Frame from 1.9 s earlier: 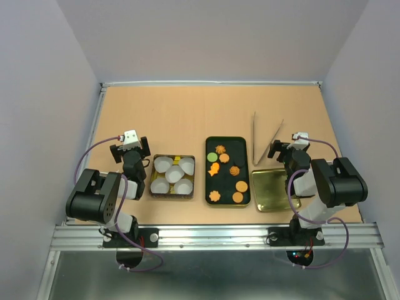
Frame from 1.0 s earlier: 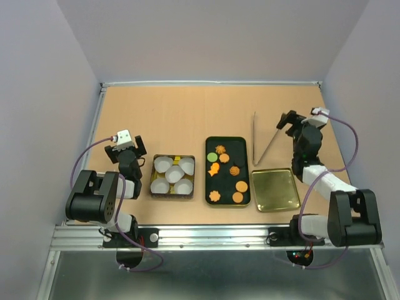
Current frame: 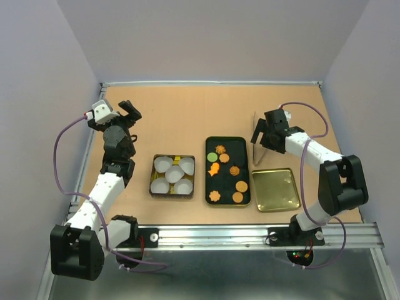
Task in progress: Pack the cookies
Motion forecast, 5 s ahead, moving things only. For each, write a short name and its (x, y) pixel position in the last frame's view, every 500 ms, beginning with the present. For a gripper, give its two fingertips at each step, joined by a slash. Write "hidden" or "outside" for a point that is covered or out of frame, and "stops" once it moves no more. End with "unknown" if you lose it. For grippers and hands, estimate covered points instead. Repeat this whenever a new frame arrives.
metal tongs: (262, 141) (262, 141) (261, 141) (262, 133) (235, 114) (217, 118) (213, 113) (210, 113) (207, 112) (206, 110) (208, 114)
robot's left gripper: (107, 112)/(127, 100) (108, 113)/(128, 102) (109, 114)/(129, 103) (113, 113)/(133, 103) (149, 91)/(166, 87) (202, 108)/(217, 109) (216, 108)/(220, 108) (212, 108)/(216, 107) (213, 107)/(216, 104) (215, 103)/(217, 100) (216, 109)/(219, 106)
robot's right gripper: (256, 142)/(274, 148) (254, 143)/(272, 149) (253, 147)/(270, 152) (263, 148)/(266, 149) (238, 122)/(242, 122) (215, 133)/(218, 132) (210, 130)/(213, 129) (204, 127)/(216, 124) (203, 132)/(215, 129) stops

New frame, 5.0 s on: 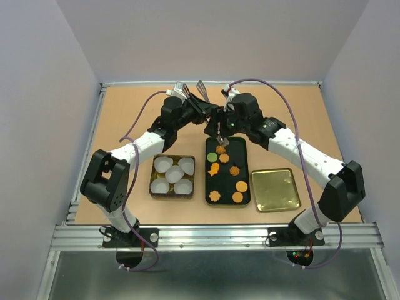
metal tongs: (208, 114) (209, 116) (213, 117) (215, 117) (215, 118) (222, 114) (234, 143) (240, 164) (239, 171) (234, 172) (236, 172)
robot's left gripper: (216, 109)/(219, 106) (218, 112)/(221, 109) (218, 115)/(221, 112) (218, 115)/(223, 110) (208, 121)/(218, 114) (172, 111)/(185, 105) (126, 110)/(141, 103) (123, 122)/(138, 116) (123, 129)/(139, 123) stops
robot's right gripper: (204, 131)/(215, 129) (204, 132)/(214, 130) (205, 132)/(214, 131) (208, 132)/(212, 131) (212, 130)/(215, 129) (216, 117)/(220, 117) (229, 155)/(234, 155) (236, 179)/(245, 179) (234, 184)/(244, 185) (231, 186)/(239, 186) (234, 185)/(239, 185)

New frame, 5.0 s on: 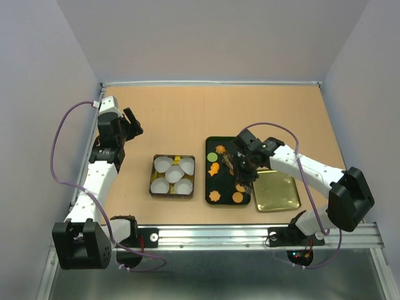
metal tongs: (236, 172) (215, 175) (201, 176) (201, 175) (204, 172) (221, 156) (227, 158) (231, 162) (233, 164) stops
round dotted orange cookie: (226, 158) (203, 162) (187, 163) stops
robot's right gripper: (234, 185)/(239, 185) (217, 170)/(221, 170) (202, 190)/(206, 189) (202, 189)/(208, 187) (202, 183)/(210, 180) (219, 169)/(229, 166) (228, 170)/(238, 168) (229, 173)/(239, 171) (230, 175)/(240, 173) (235, 177)/(245, 175) (235, 177)/(242, 175)

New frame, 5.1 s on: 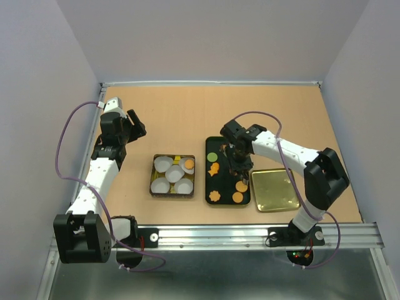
metal tongs: (235, 163) (223, 144) (189, 173) (180, 171) (176, 165) (197, 161) (224, 171) (227, 177) (227, 179) (227, 181) (226, 178)
orange rosette cookie: (225, 148) (211, 131) (169, 162) (164, 162) stops
robot's right gripper: (234, 174)/(241, 173) (220, 159)/(226, 159) (192, 187)/(198, 184) (183, 186)/(189, 184) (176, 182)/(185, 178) (202, 160)/(212, 157) (224, 187)/(234, 185) (227, 191)/(238, 189) (226, 194)/(236, 193) (226, 196)/(233, 195) (226, 191)/(232, 190)

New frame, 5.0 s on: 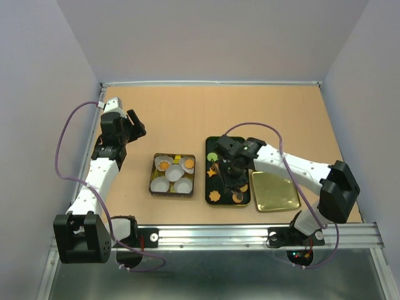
metal tongs: (226, 178) (225, 166) (227, 170) (228, 177) (227, 178) (225, 171) (201, 178) (192, 182) (190, 182) (193, 172) (223, 147)
orange fish-shaped cookie: (213, 169) (209, 164) (214, 165) (214, 164) (215, 163) (214, 155) (183, 163) (176, 170) (175, 172) stops
robot's left gripper: (129, 130)/(143, 125) (129, 130)/(143, 125) (129, 130)/(143, 125) (130, 130)/(144, 125) (130, 130)/(144, 125) (130, 130)/(144, 125) (120, 127)/(136, 120) (102, 107)/(122, 98) (90, 102)/(112, 91) (91, 109)/(112, 98) (91, 109)/(112, 97)
robot's right gripper: (226, 191)/(232, 190) (224, 178)/(229, 177) (227, 185)/(236, 183) (229, 190)/(238, 188) (227, 191)/(235, 189) (229, 187)/(235, 186) (204, 190)/(209, 188) (195, 198)/(200, 195) (194, 200)/(201, 196) (184, 183)/(194, 178) (226, 161)/(238, 159)

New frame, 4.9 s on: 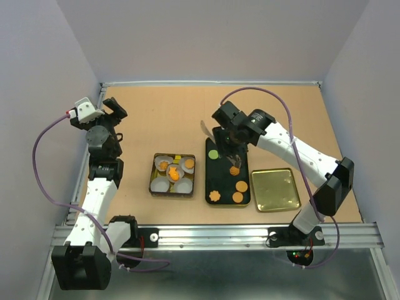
metal tongs: (223, 143) (226, 161) (226, 165) (225, 166) (225, 166) (226, 162) (212, 160) (190, 179) (180, 192) (177, 192) (175, 193)
round green cookie: (214, 154) (214, 154) (214, 154) (214, 154) (214, 153) (214, 150) (198, 147) (172, 166) (162, 180) (161, 181) (161, 185)
robot's right gripper: (219, 158)/(231, 155) (228, 174)/(239, 171) (226, 178)/(238, 175) (226, 179)/(235, 177) (226, 180)/(233, 178) (229, 178)/(235, 176) (221, 165)/(228, 163) (187, 197)/(193, 193) (182, 210)/(188, 206) (181, 207)/(187, 203) (179, 207)/(188, 200)

